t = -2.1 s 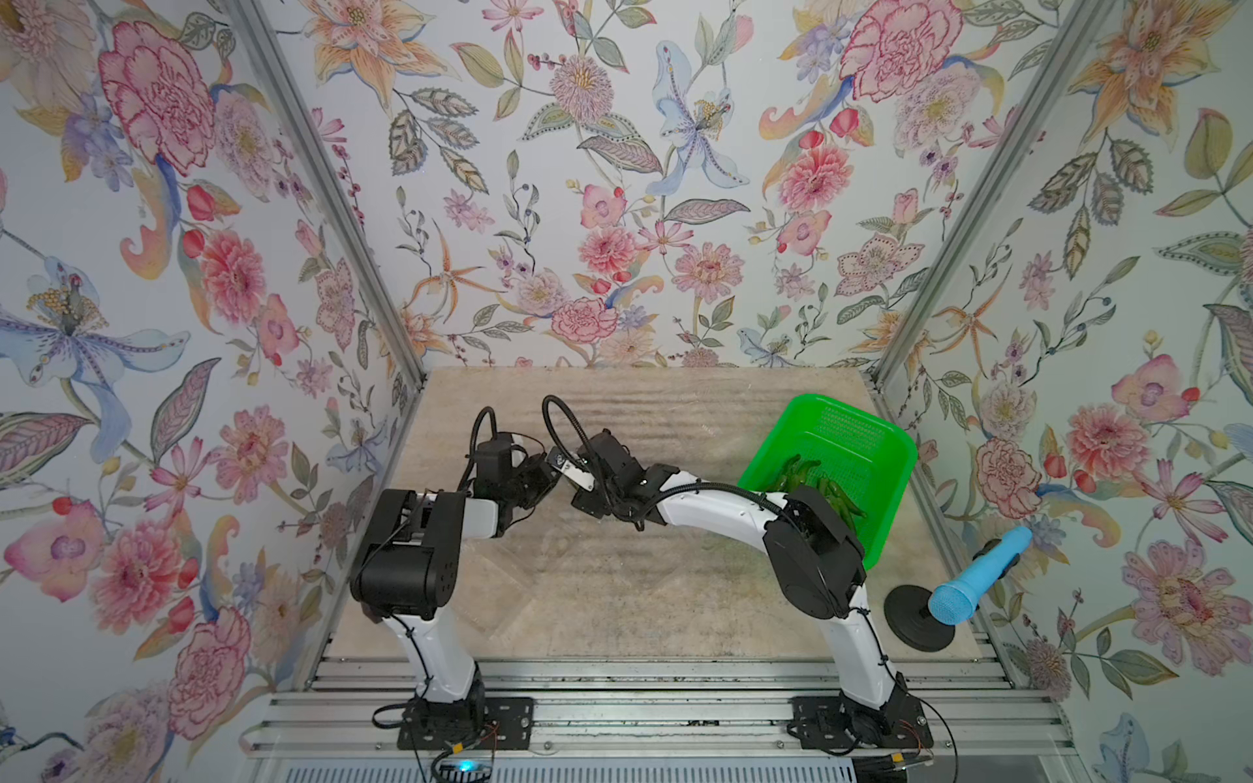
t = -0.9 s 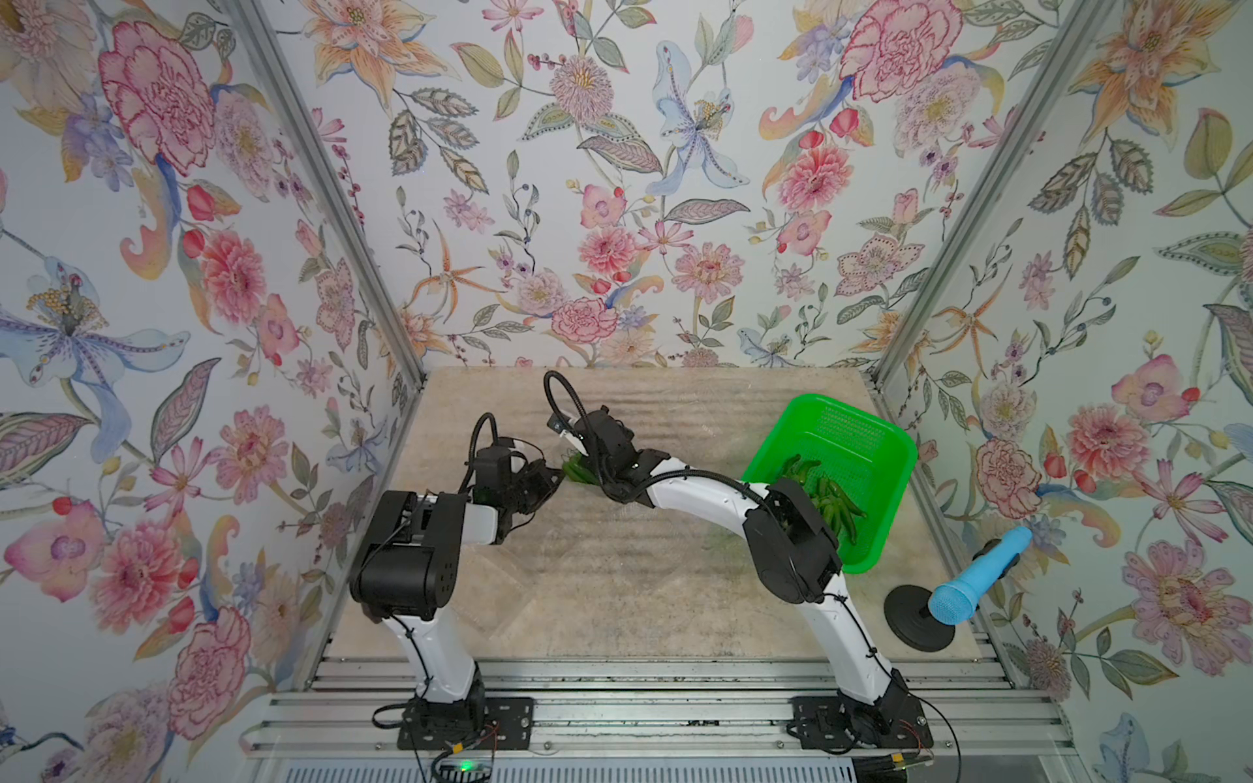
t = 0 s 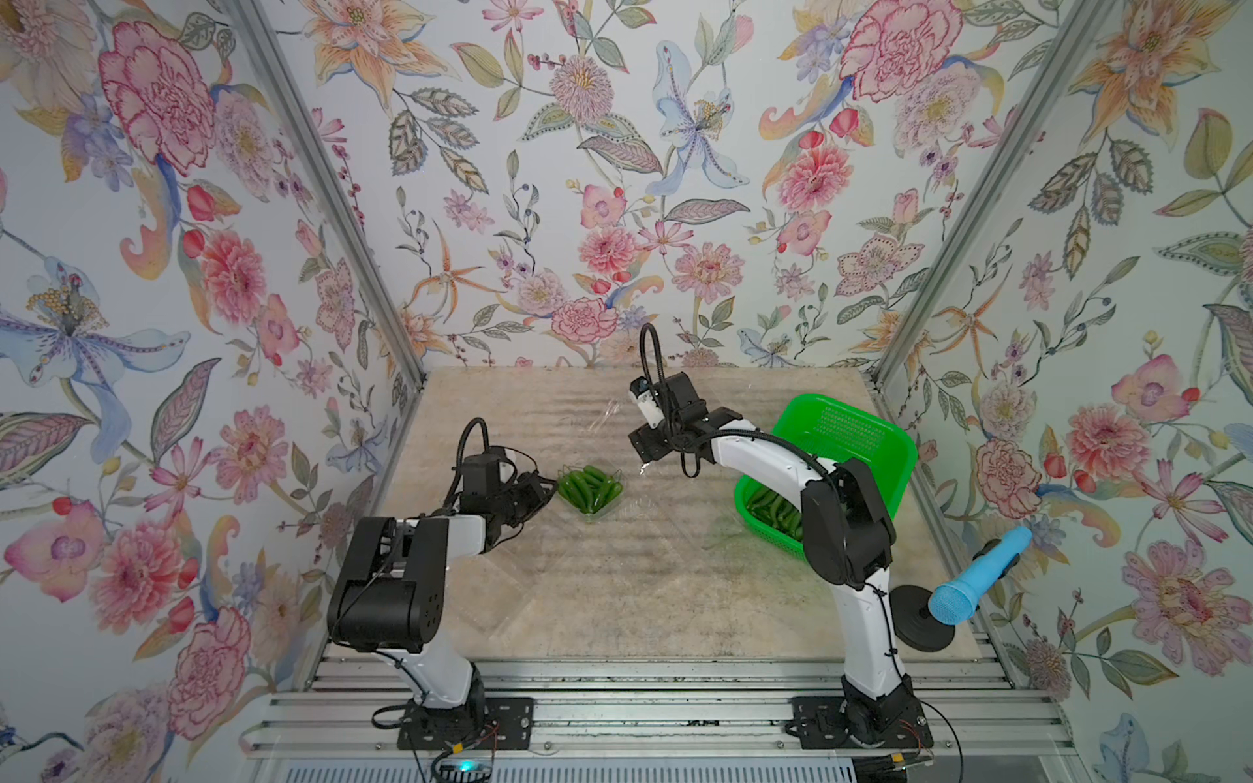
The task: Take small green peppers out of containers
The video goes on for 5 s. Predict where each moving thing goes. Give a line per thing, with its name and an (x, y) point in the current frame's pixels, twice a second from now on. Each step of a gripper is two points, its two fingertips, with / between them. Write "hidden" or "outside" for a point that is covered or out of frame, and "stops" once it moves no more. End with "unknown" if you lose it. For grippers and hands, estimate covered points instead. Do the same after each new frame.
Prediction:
small green pepper: (583, 485) (582, 487) (582, 487) (582, 489) (582, 491) (623, 468) (720, 438) (773, 495) (773, 501) hidden hidden
small green pepper: (595, 482) (594, 484) (593, 485) (592, 487) (592, 489) (637, 472) (737, 451) (789, 504) (789, 509) hidden hidden
robot's left gripper: (551, 491)/(558, 484) (540, 472)/(551, 464) (540, 491)/(549, 483) (539, 489)/(549, 482) (539, 489)/(548, 482) (540, 483)/(549, 477) (670, 423)/(680, 422) (726, 450)/(737, 451) (600, 447)/(612, 444) (545, 478)/(556, 472) (543, 479)/(553, 473)
robot's right gripper: (634, 442)/(663, 423) (597, 434)/(617, 419) (572, 488)/(587, 476) (568, 485)/(581, 476) (571, 485)/(575, 482) (591, 444)/(596, 441) (749, 421)/(755, 421) (771, 469)/(789, 474) (680, 438)/(696, 433) (570, 487)/(581, 478) (574, 498)/(583, 490)

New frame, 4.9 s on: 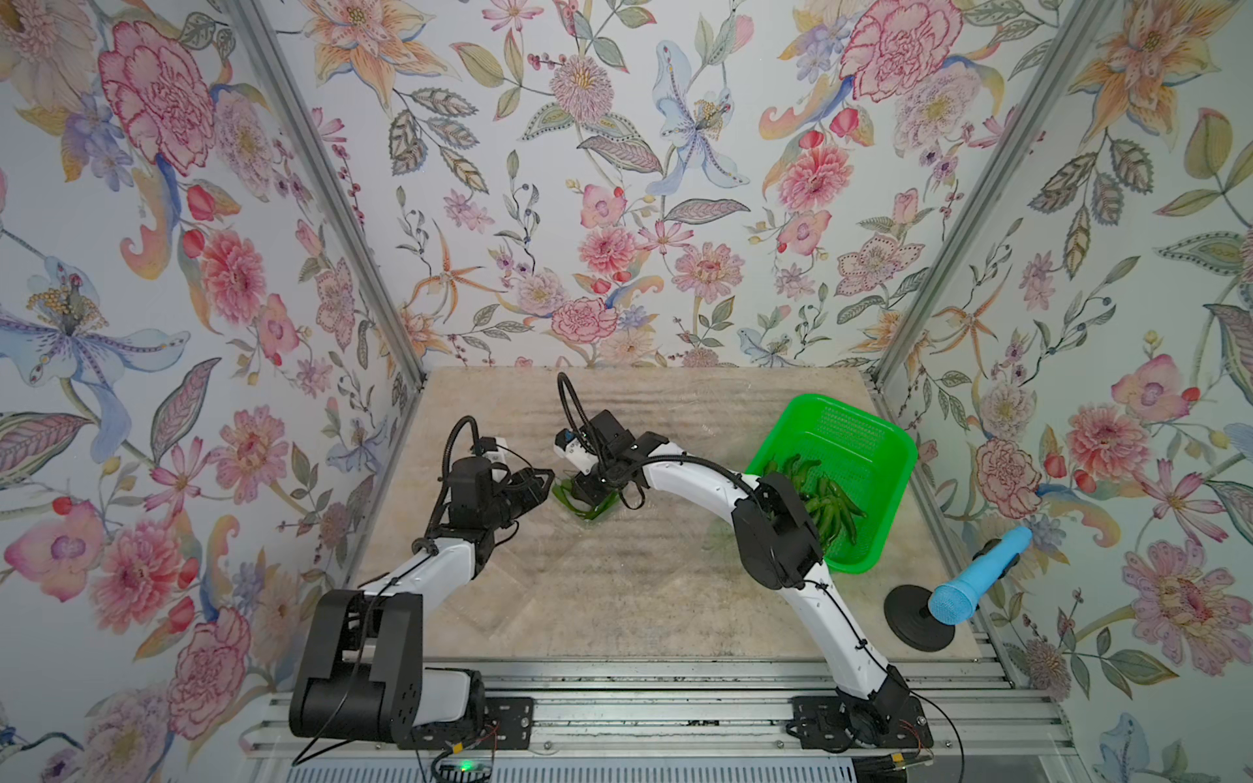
small green pepper: (570, 501) (572, 503) (574, 505) (566, 460) (669, 474) (771, 487) hidden hidden (779, 487) stops
robot's left gripper: (542, 480)/(552, 473) (543, 480)/(553, 473) (544, 480)/(554, 473) (543, 469)/(553, 462) (655, 423)/(666, 422) (734, 447)/(746, 447) (592, 443)/(604, 440) (545, 474)/(556, 468) (540, 480)/(550, 474) stops
robot's right gripper: (573, 496)/(582, 487) (572, 499)/(581, 490) (575, 499)/(579, 495) (576, 449)/(580, 445) (732, 426)/(738, 426) (779, 474)/(801, 480) (669, 443)/(687, 438) (578, 486)/(590, 475) (573, 497)/(584, 486) (576, 495)/(585, 485) (575, 483)/(583, 473)

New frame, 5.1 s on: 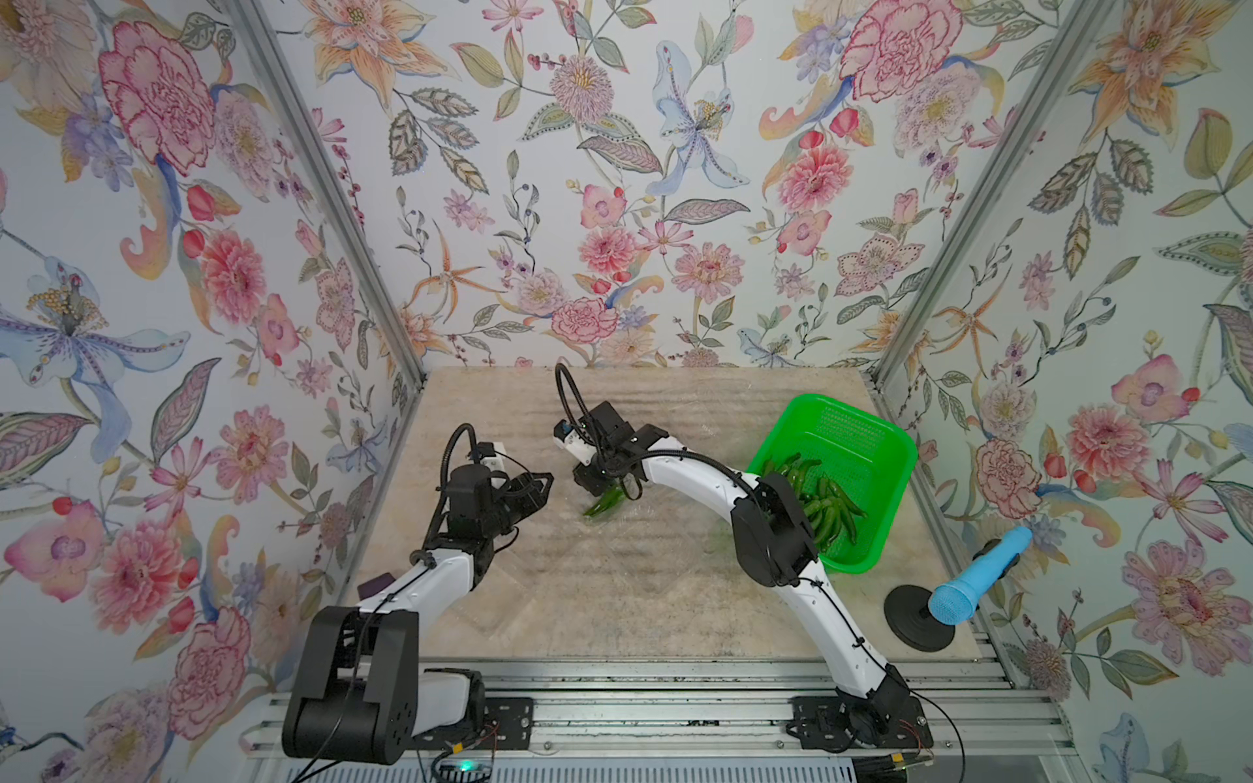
small green pepper: (603, 505) (611, 500) (612, 502) (610, 503) (609, 503) (609, 500) (606, 471) (713, 437) (784, 485) hidden hidden
robot's left gripper: (541, 483)/(551, 476) (542, 482)/(552, 476) (542, 481)/(552, 475) (544, 480)/(554, 474) (544, 480)/(554, 474) (544, 480)/(554, 473) (543, 477)/(553, 471) (611, 434)/(622, 432) (737, 449)/(749, 449) (644, 440)/(659, 438) (562, 462)/(576, 456)
robot's right gripper: (577, 480)/(586, 470) (586, 476)/(594, 466) (580, 487)/(592, 474) (585, 491)/(592, 482) (585, 490)/(592, 482) (580, 481)/(587, 473) (571, 452)/(579, 445) (663, 410)/(673, 404) (782, 478)/(798, 478) (710, 445)/(732, 438) (598, 485)/(611, 471)

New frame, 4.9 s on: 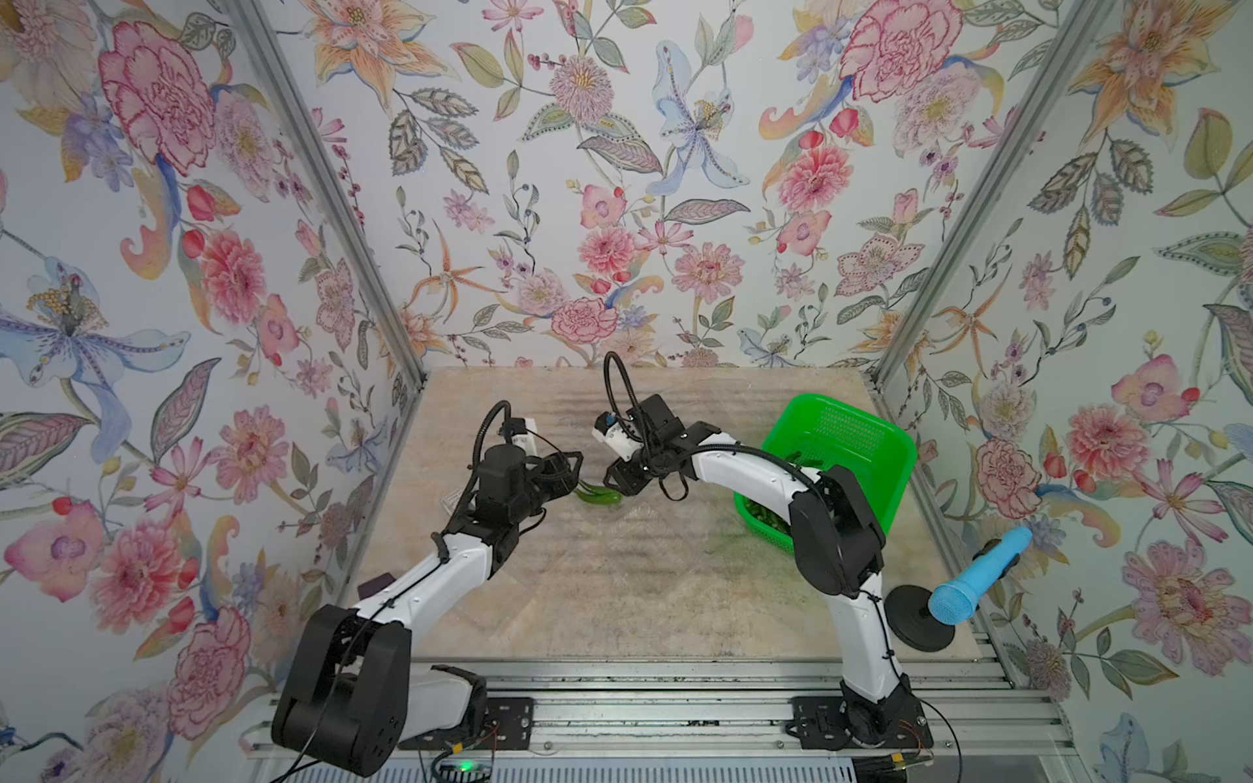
small green pepper: (599, 491) (599, 490) (599, 485) (599, 482) (599, 473) (628, 451) (718, 445) (790, 474) stops
small green pepper: (599, 499) (600, 499) (603, 496) (603, 494) (603, 496) (627, 483) (706, 476) (769, 497) stops
robot's left gripper: (568, 461)/(582, 456) (556, 466)/(570, 460) (556, 463)/(570, 457) (556, 462)/(570, 456) (556, 462)/(570, 456) (556, 461)/(570, 455) (617, 437)/(631, 435) (746, 435)/(762, 438) (699, 449)/(717, 453) (519, 452)/(558, 452) (446, 498)/(499, 492)
robot's right gripper: (606, 483)/(619, 470) (589, 496)/(603, 476) (590, 505)/(603, 485) (590, 490)/(594, 485) (593, 482)/(596, 478) (610, 460)/(612, 457) (730, 407)/(733, 405) (821, 457)/(826, 457) (792, 456)/(836, 457) (753, 484)/(800, 473) (768, 485)/(817, 476)

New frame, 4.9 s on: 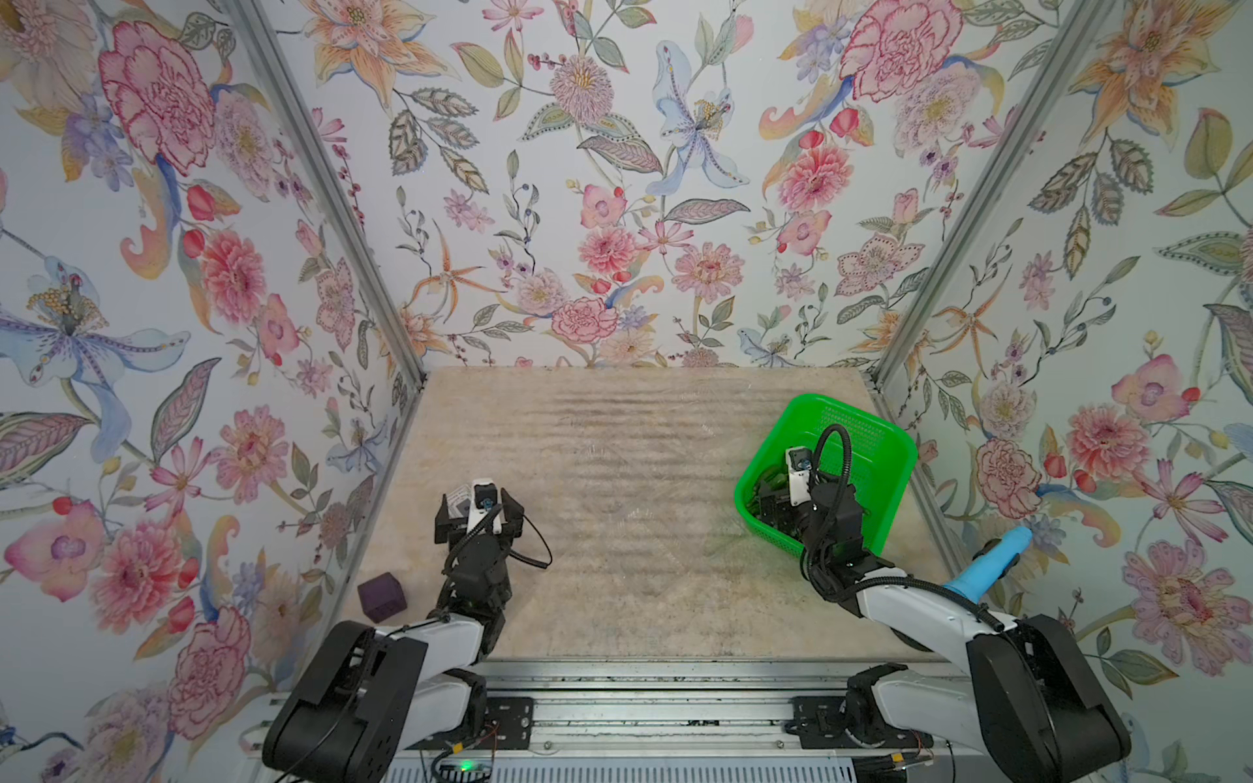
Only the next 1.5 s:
robot's right gripper: (764, 482)/(814, 473) (786, 492)/(836, 485) (786, 493)/(833, 486) (794, 484)/(842, 482)

